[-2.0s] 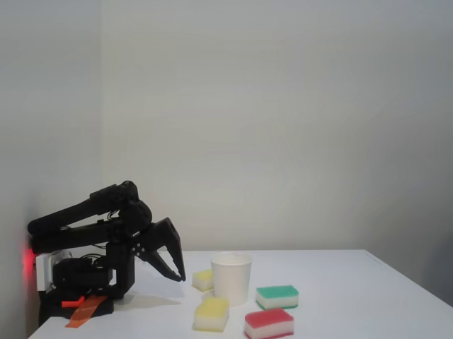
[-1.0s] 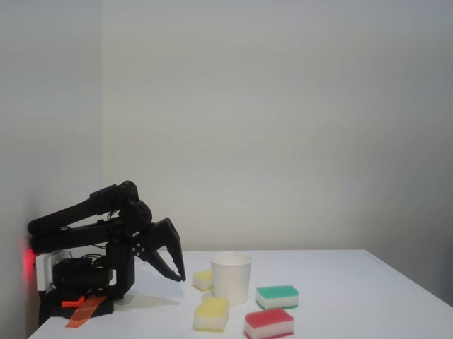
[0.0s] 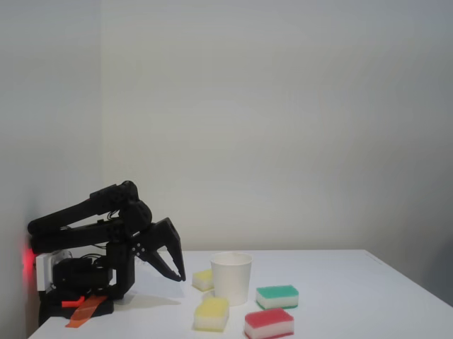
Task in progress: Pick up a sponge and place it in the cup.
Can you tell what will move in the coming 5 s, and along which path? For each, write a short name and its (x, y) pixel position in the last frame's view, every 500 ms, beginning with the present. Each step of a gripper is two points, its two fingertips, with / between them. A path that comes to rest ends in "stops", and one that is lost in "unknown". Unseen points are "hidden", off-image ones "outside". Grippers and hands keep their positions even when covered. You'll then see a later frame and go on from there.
yellow and white sponge: (211, 314) (211, 314) (211, 314) (211, 314) (211, 314) (211, 314) (211, 314) (211, 314) (209, 315) (213, 315) (221, 276)
black robot gripper: (180, 280)/(184, 280) (181, 277)/(186, 276) (179, 273)/(183, 273) (164, 265)/(170, 265) (161, 263)/(179, 262) (162, 268)/(203, 270) (182, 286)/(225, 288) (183, 302)/(227, 304) (183, 312)/(226, 315) (201, 312)/(225, 313) (212, 269)/(230, 270)

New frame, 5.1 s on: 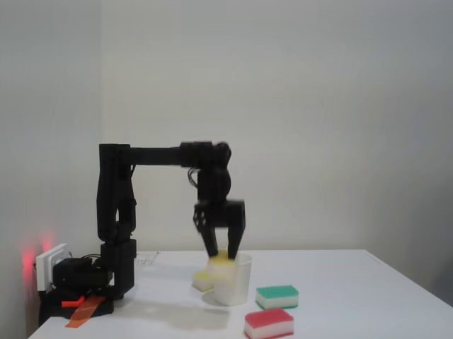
yellow and white sponge: (222, 266) (235, 242) (237, 239) (231, 244) (230, 255) stops
black robot gripper: (214, 258)/(231, 260) (225, 235)/(243, 235) (227, 234)/(244, 234) (218, 238)/(238, 238) (205, 246)/(238, 246) (193, 246)/(220, 247) (177, 245)/(186, 245) (178, 275)/(182, 275) (184, 287)/(188, 287) stops

